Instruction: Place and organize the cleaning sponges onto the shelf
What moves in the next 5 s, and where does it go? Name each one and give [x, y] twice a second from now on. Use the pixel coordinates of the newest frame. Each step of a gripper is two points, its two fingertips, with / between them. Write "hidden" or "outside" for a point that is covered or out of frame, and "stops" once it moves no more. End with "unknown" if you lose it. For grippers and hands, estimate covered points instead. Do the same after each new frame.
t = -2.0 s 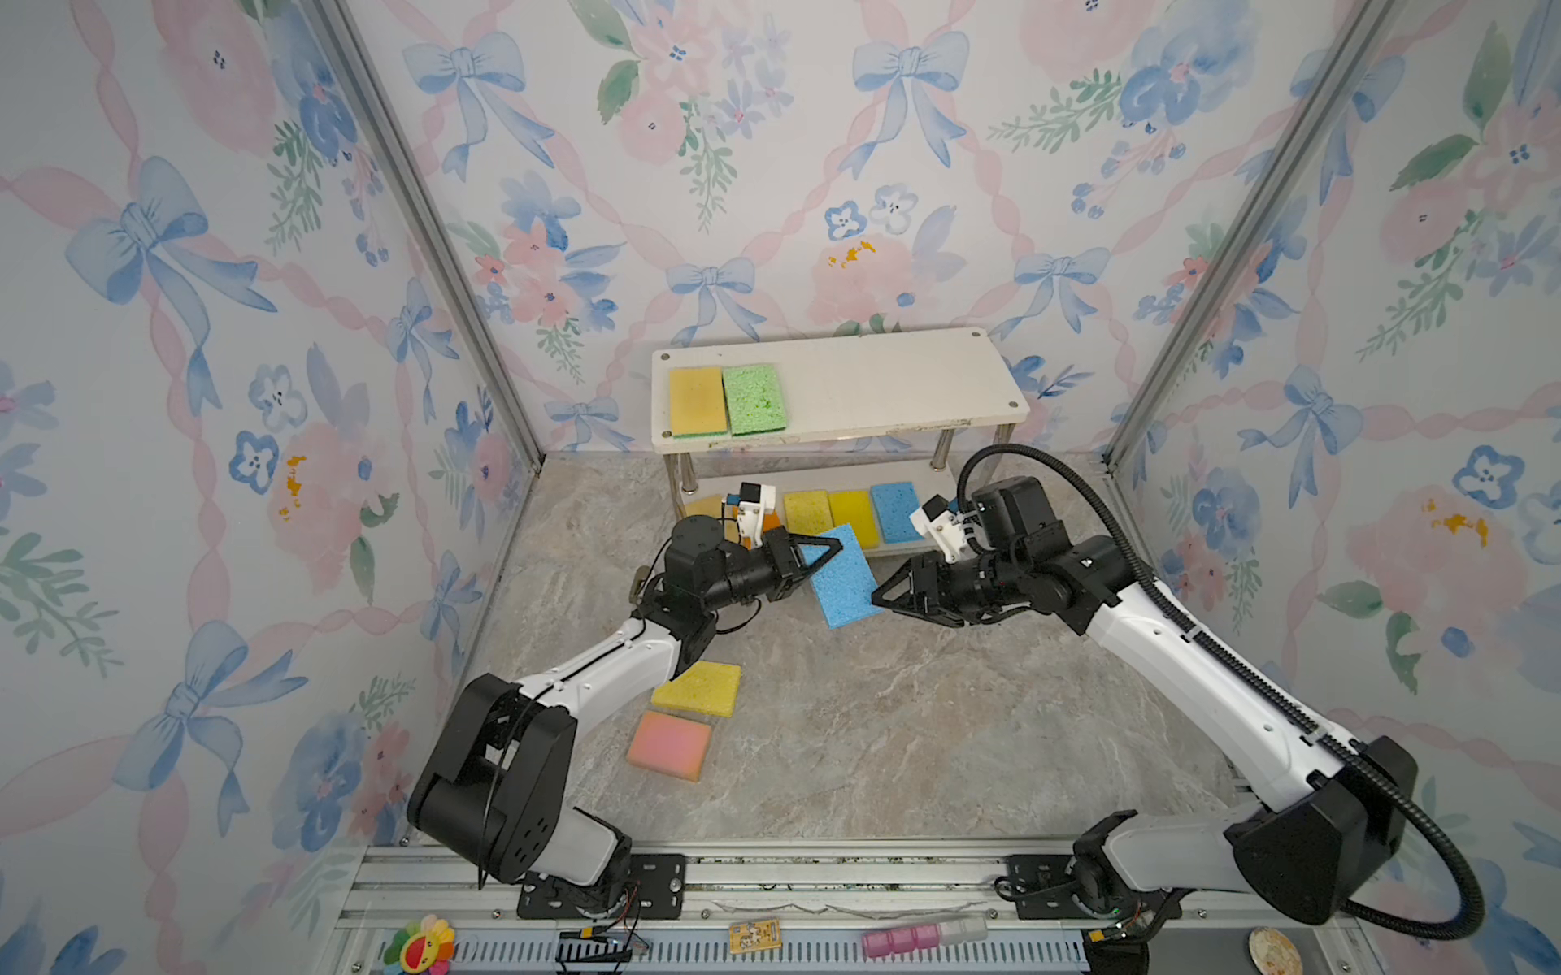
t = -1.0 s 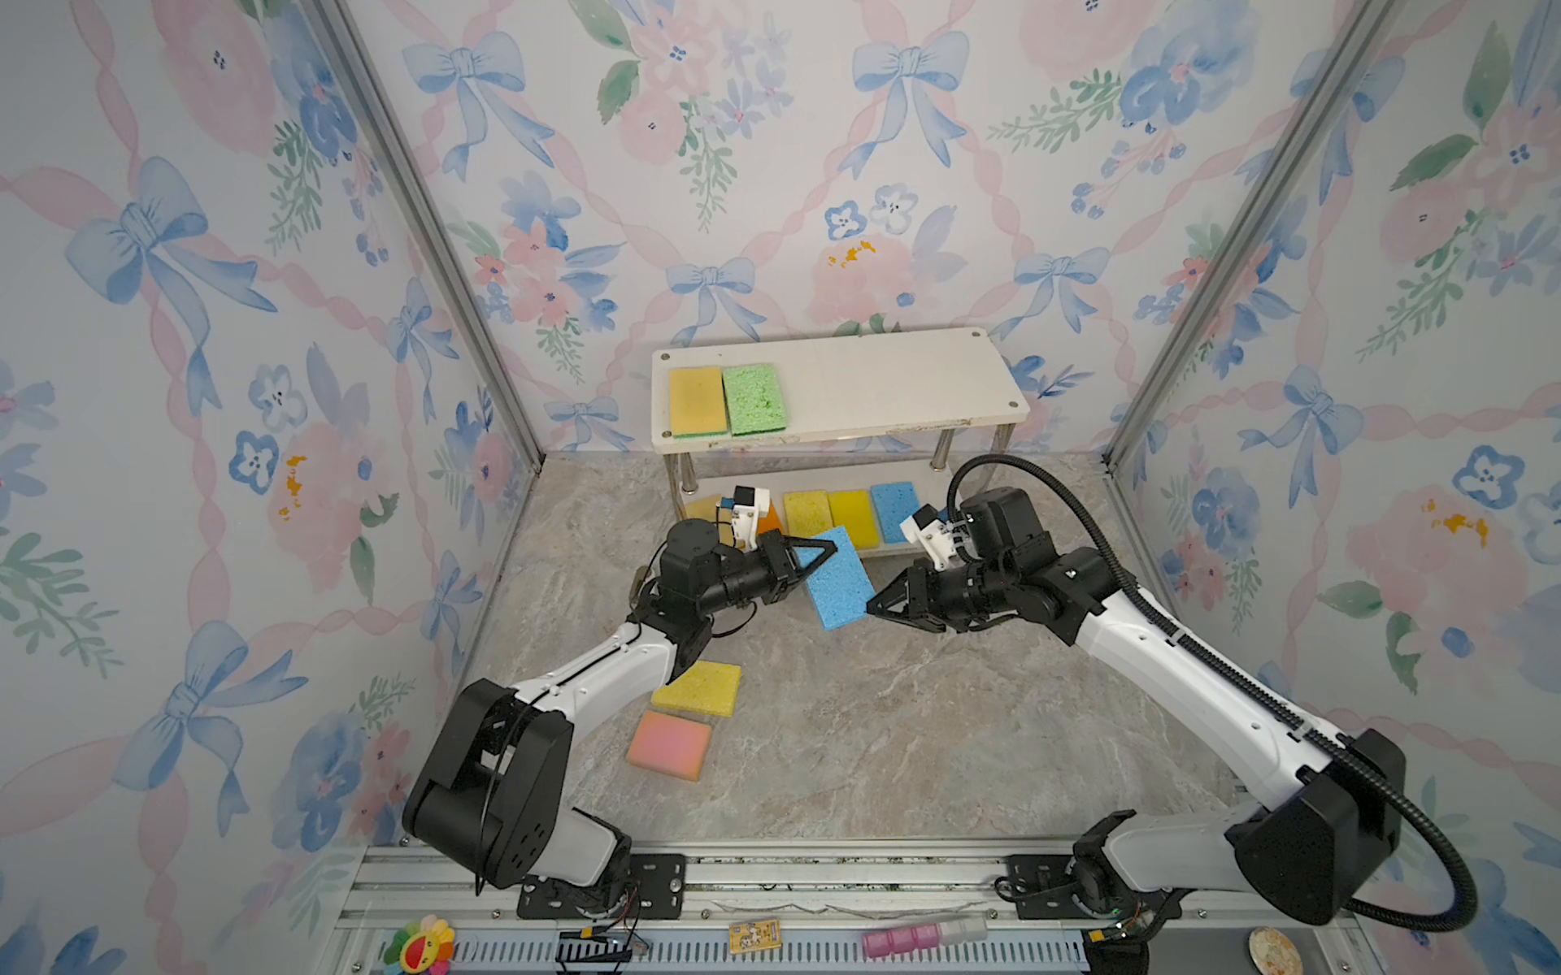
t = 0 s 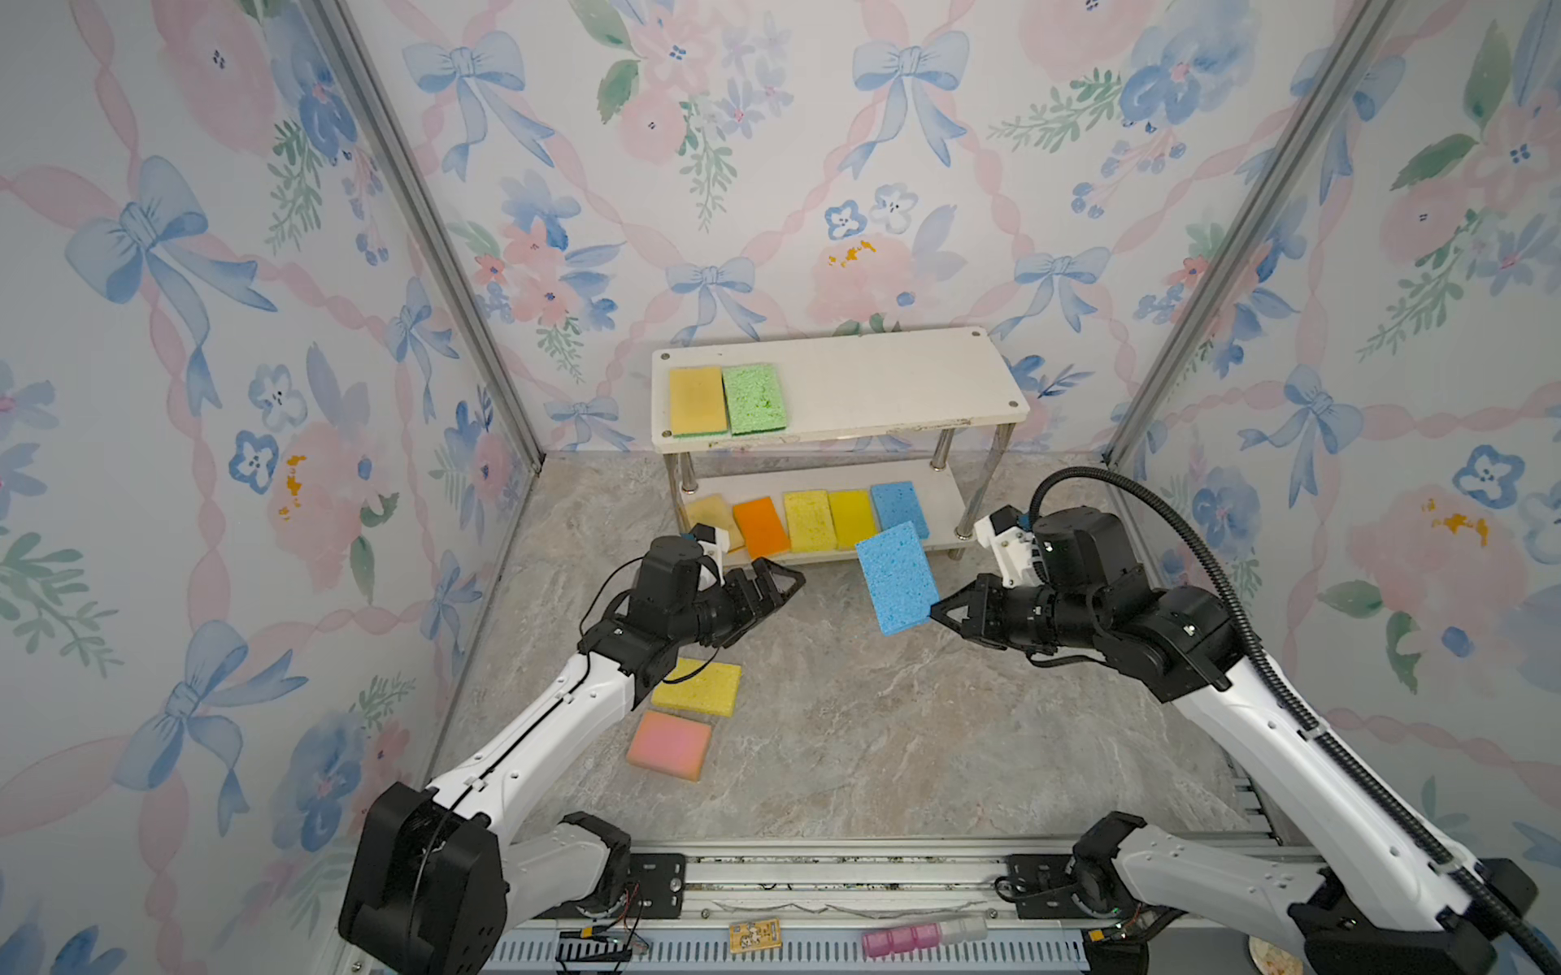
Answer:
blue sponge: [898, 578] [885, 534] [866, 400] [820, 368] [823, 378] [821, 386] [814, 392] stops
robot's left gripper: [764, 609]/[802, 579] [707, 614]/[748, 578] [708, 604]/[752, 576] [701, 600]/[746, 577] [704, 604]/[747, 582] [702, 608]/[744, 585] [701, 613]/[743, 589] [700, 612]/[742, 589] [701, 611]/[743, 588] [674, 626]/[724, 601] [646, 674]/[703, 647]
robot's right gripper: [932, 612]/[933, 613] [928, 570]/[929, 570] [902, 438]/[902, 438] [843, 391]/[843, 392] [854, 404]/[854, 405] [847, 411]/[848, 412] [840, 418]/[840, 418] [830, 411]/[838, 423] [838, 408]/[853, 429] [846, 493]/[871, 506] [819, 637]/[853, 646]

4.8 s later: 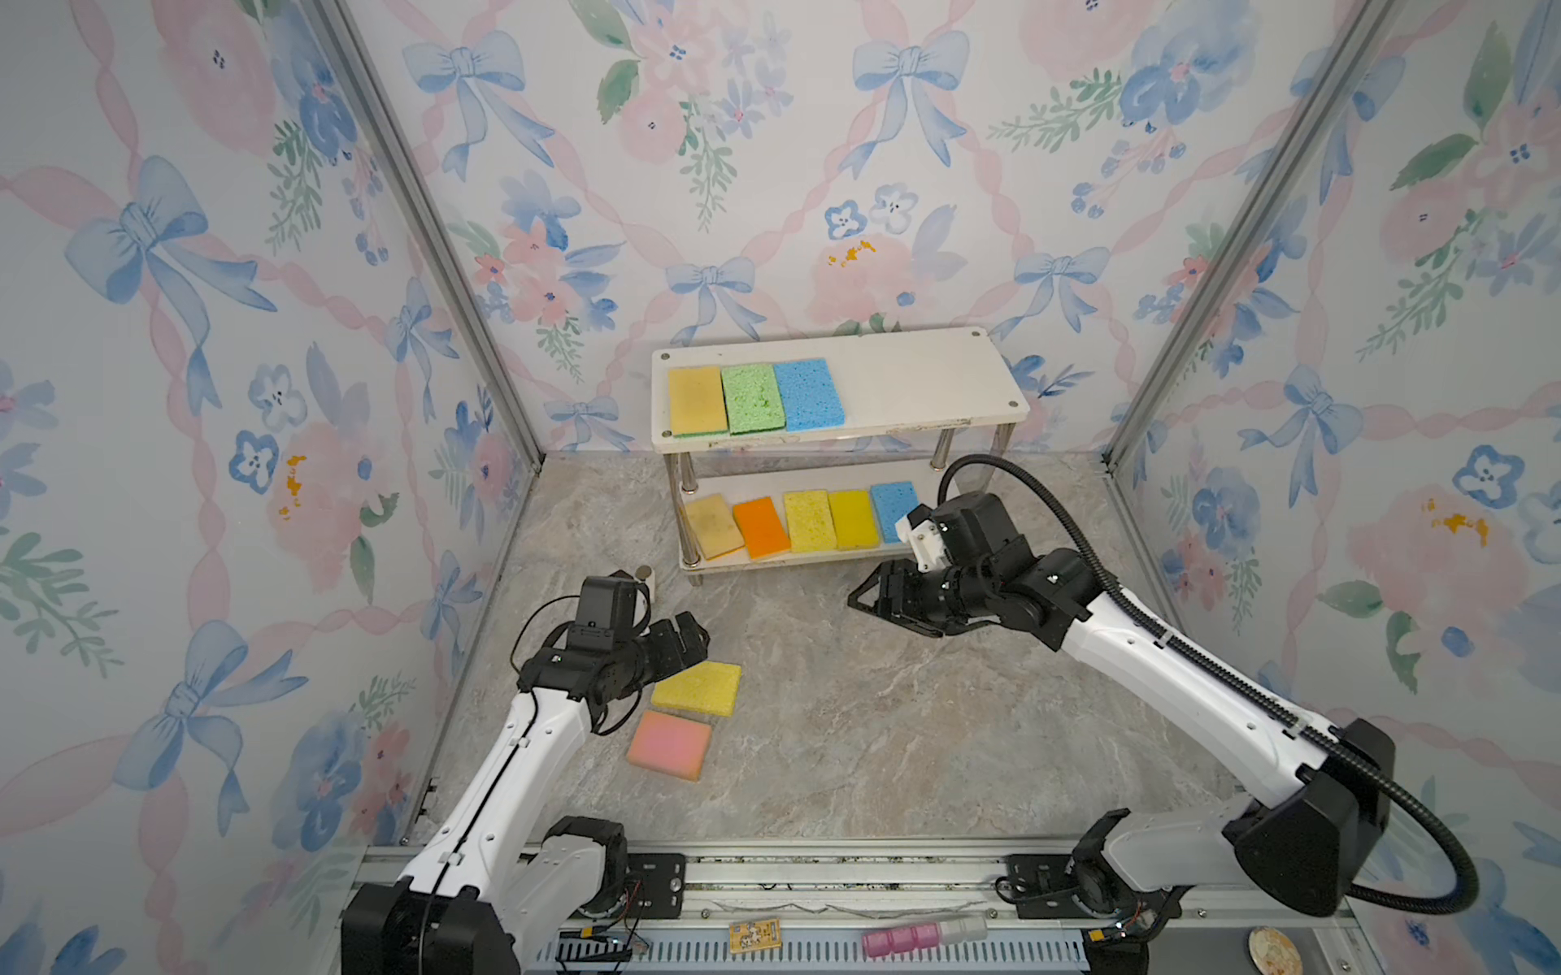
yellow sponge: [695, 687] [695, 687] [724, 687] [776, 698] [815, 707] [815, 707] [815, 706] [821, 690] [832, 637] [835, 607] [832, 597]
robot's left gripper: [651, 664]/[707, 637] [647, 678]/[704, 653] [665, 674]/[719, 652] [782, 662]/[836, 651] [741, 660]/[791, 641] [723, 685]/[769, 660] [725, 686]/[768, 659] [734, 681]/[775, 654] [800, 630]/[827, 606] [826, 593]/[832, 587] [826, 585]/[827, 584]
robot's right gripper: [849, 601]/[878, 612] [795, 663]/[833, 669] [799, 658]/[838, 665] [849, 646]/[889, 658] [838, 680]/[872, 678] [822, 705]/[849, 698] [827, 715]/[846, 710] [843, 695]/[846, 694] [863, 636]/[866, 636] [859, 627]/[864, 627] [864, 620]/[889, 626]

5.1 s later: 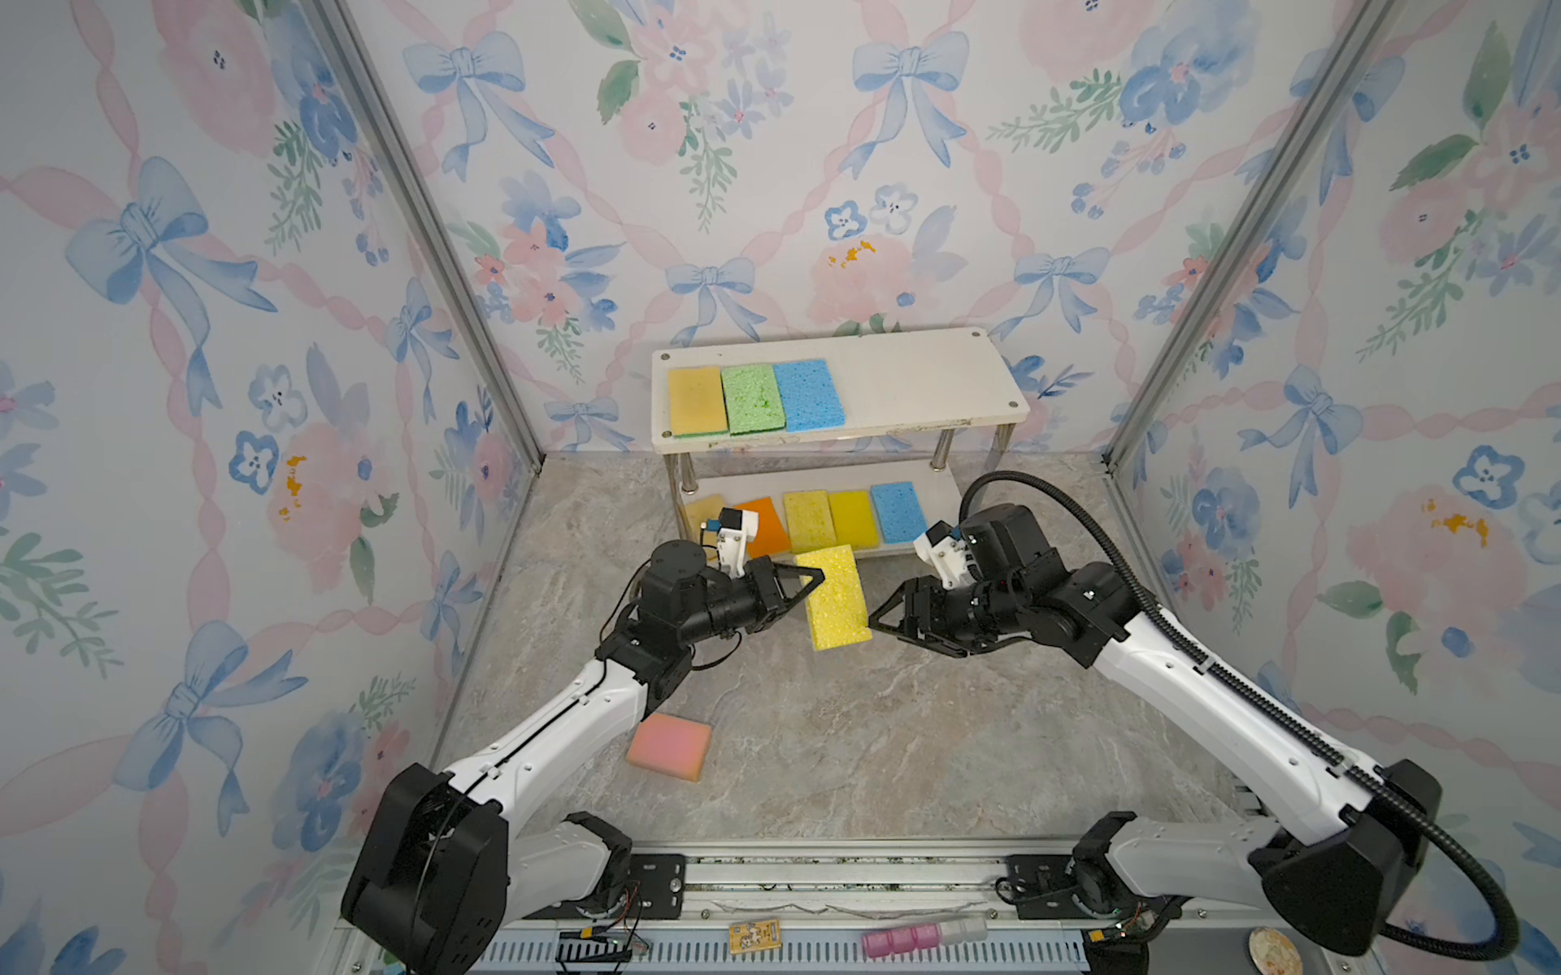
yellow sponge: [832, 595] [827, 583] [827, 580] [824, 577] [823, 574] [823, 572] [824, 571] [830, 570] [851, 561] [929, 459] [922, 382]
robot's left gripper: [820, 578]/[822, 576] [817, 565]/[818, 564] [816, 562]/[817, 560] [815, 559]/[816, 557] [809, 556]/[811, 554] [809, 551]/[809, 550] [812, 552]/[813, 550] [811, 552]/[813, 551] [802, 569]/[816, 540] [780, 570]/[797, 543] [744, 602]/[781, 578]
robot's right gripper: [870, 622]/[898, 633] [846, 620]/[867, 633] [844, 622]/[856, 630] [849, 624]/[852, 625] [851, 620]/[870, 630] [848, 610]/[864, 621] [843, 605]/[858, 616] [854, 605]/[862, 610] [879, 595]/[881, 596] [987, 496]/[989, 498] [947, 413]/[949, 415]

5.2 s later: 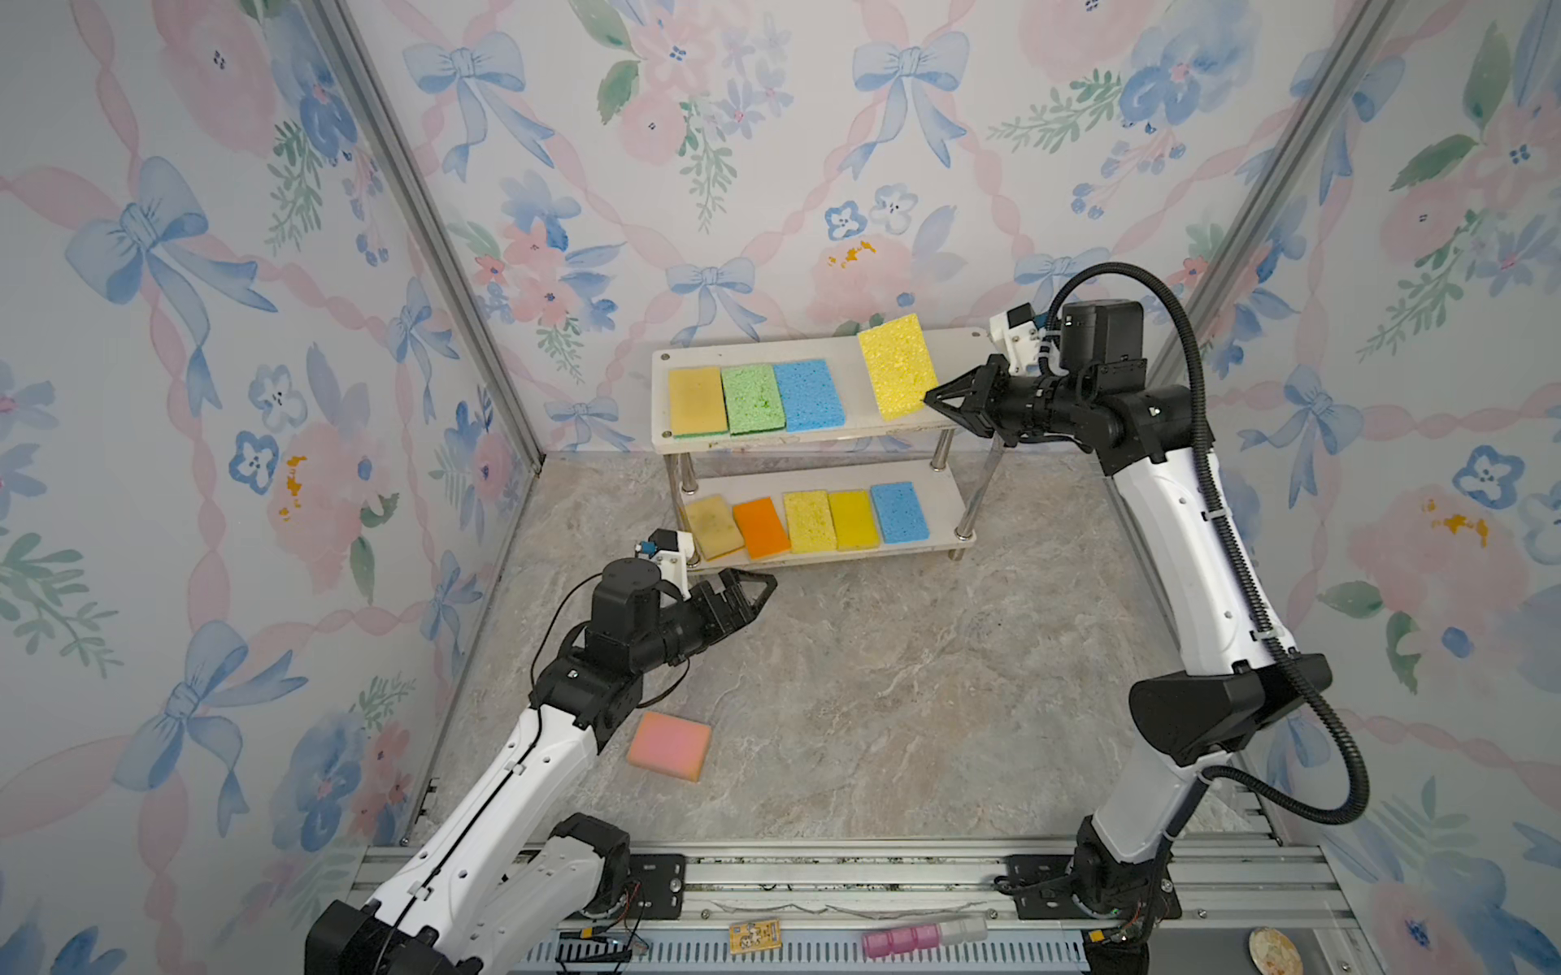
yellow sponge: [898, 363] [878, 370] [874, 375] [869, 379] stops
robot's left gripper: [735, 607]/[773, 581] [710, 607]/[750, 579] [709, 611]/[749, 582] [708, 611]/[748, 582] [708, 611]/[747, 583] [708, 613]/[747, 584] [708, 613]/[748, 585] [694, 639]/[734, 606] [645, 734]/[684, 680] [632, 767]/[668, 705] [661, 768]/[686, 705]
robot's right gripper: [929, 396]/[931, 399] [908, 398]/[910, 401] [897, 406]/[899, 409] [894, 400]/[898, 407] [887, 401]/[894, 411] [886, 390]/[902, 412] [892, 402]/[917, 419] [873, 558]/[903, 565] [808, 669]/[845, 672] [778, 672]/[815, 676] [775, 673]/[812, 676]

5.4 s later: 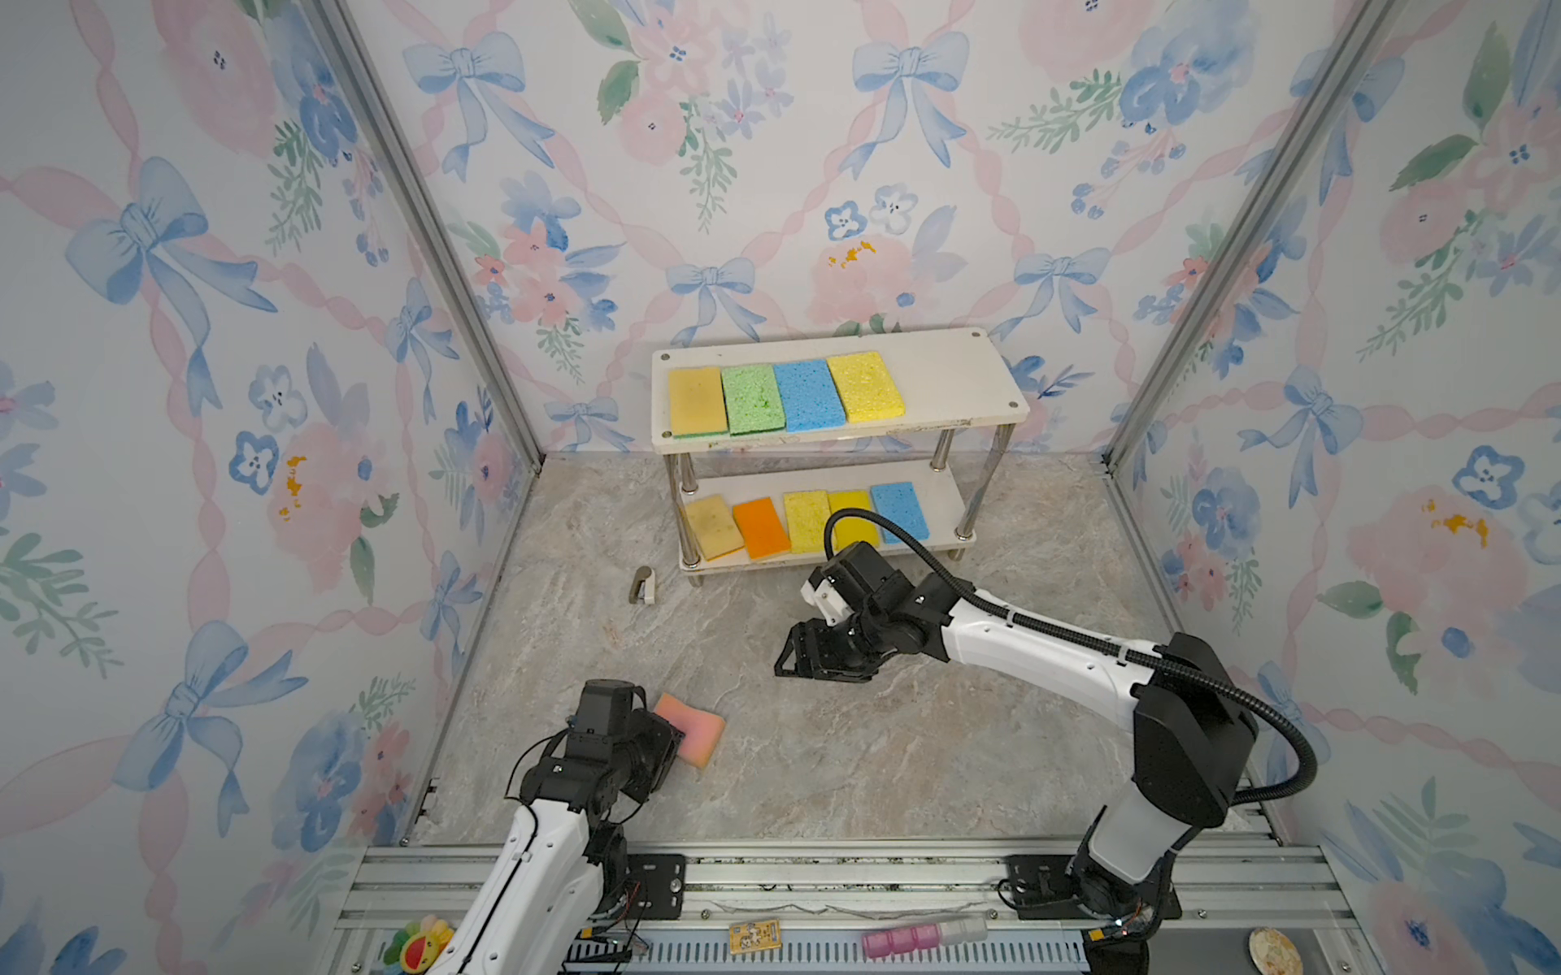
pink sponge: [680, 729] [721, 694] [775, 635] [780, 626] [780, 626] [791, 625] [807, 622] [915, 552] [960, 431] [952, 378] [941, 378]
robot's left gripper: [675, 751]/[681, 737] [699, 712]/[705, 703] [766, 634]/[774, 628] [771, 633]/[778, 628] [772, 633]/[778, 628] [773, 633]/[782, 627] [753, 625]/[792, 595] [741, 615]/[780, 583] [746, 610]/[785, 580] [742, 621]/[782, 592] [741, 622]/[780, 594]
robot's right gripper: [776, 672]/[813, 675] [791, 650]/[827, 656] [818, 647]/[852, 650] [800, 653]/[825, 655] [801, 650]/[818, 651] [808, 651]/[812, 651] [835, 645]/[837, 645] [945, 616]/[947, 616] [986, 454]/[989, 455] [968, 402]/[970, 404] [962, 405]/[965, 408]

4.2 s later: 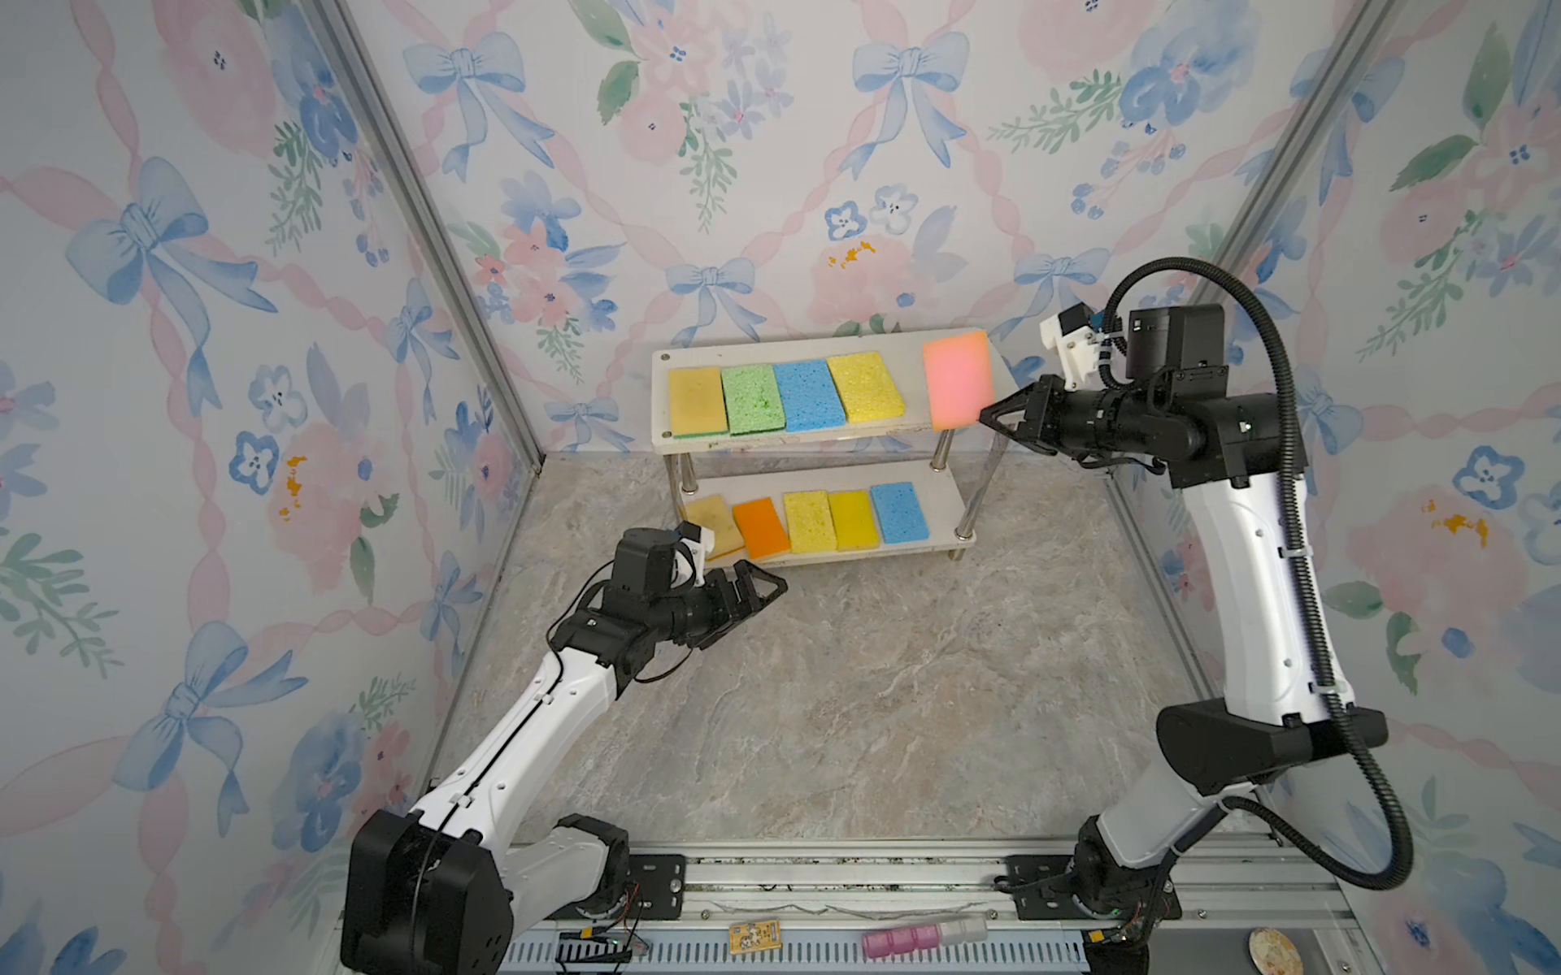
pink sponge: [959, 378] [947, 378] [936, 378] [928, 379] stops
robot's right gripper: [983, 415]/[985, 416] [963, 405]/[966, 407] [959, 407]/[963, 409] [953, 405]/[957, 408] [951, 391]/[967, 404] [937, 389]/[951, 403] [916, 381]/[930, 395] [968, 370]/[985, 390] [929, 384]/[946, 407] [930, 366]/[947, 390] [947, 360]/[965, 384]

